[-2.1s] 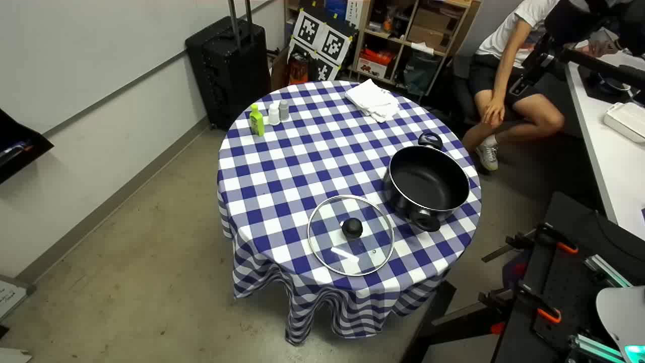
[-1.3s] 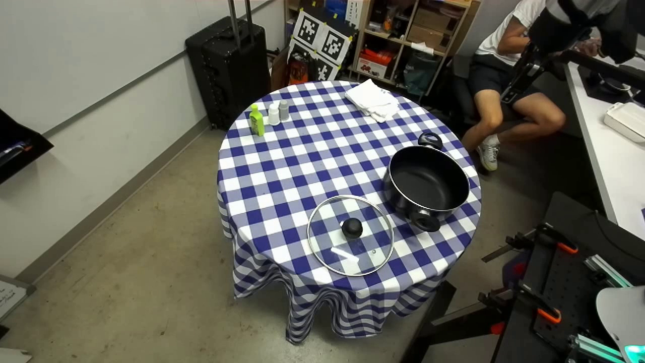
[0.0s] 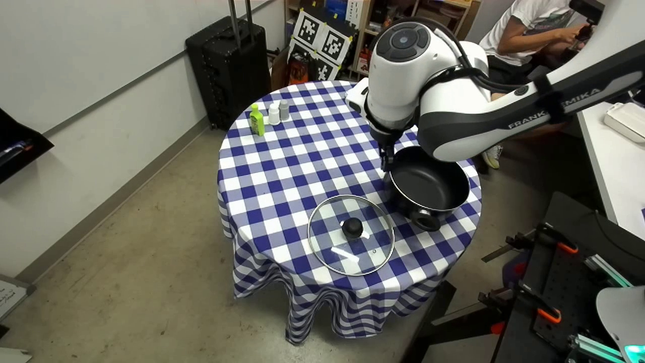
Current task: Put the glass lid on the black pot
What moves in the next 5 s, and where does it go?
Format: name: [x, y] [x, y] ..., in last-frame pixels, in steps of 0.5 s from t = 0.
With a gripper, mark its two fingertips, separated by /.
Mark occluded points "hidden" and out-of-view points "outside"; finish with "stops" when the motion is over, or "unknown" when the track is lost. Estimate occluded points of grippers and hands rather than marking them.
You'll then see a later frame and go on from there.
glass lid with black knob: [351, 235] [351, 235] [351, 235] [351, 235] [351, 235] [351, 235] [351, 235] [351, 235] [350, 234] [348, 232] [346, 218]
gripper: [377, 136]/[383, 166] [358, 159]/[367, 189] [357, 175]/[369, 203] [355, 190]/[369, 217] [351, 199]/[366, 223] [350, 213]/[367, 236] [347, 217]/[363, 240] [345, 216]/[361, 239] [347, 219]/[357, 234] [346, 219]/[353, 231] [345, 205]/[352, 218]

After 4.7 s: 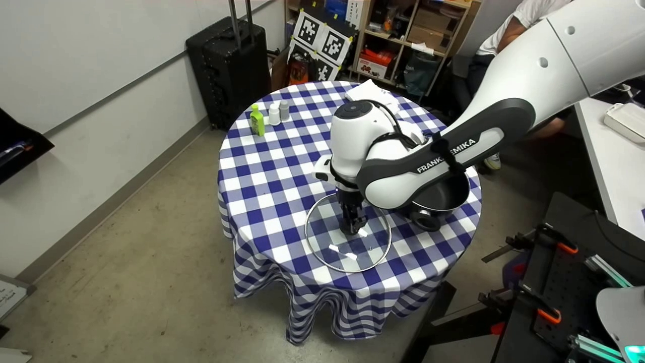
glass lid with black knob: [348, 232] [345, 211] [351, 187] [360, 163] [391, 157] [409, 160] [422, 166] [433, 169] [435, 168] [434, 170] [433, 174]
gripper: [345, 217]/[353, 229] [343, 197]/[350, 210] [343, 172]/[351, 186] [360, 148]/[366, 163] [392, 141]/[395, 155] [423, 143]/[423, 154] [433, 158]/[431, 168] [439, 155]/[435, 165] [443, 154]/[437, 162] [441, 156]/[436, 164] [441, 161]/[436, 169]

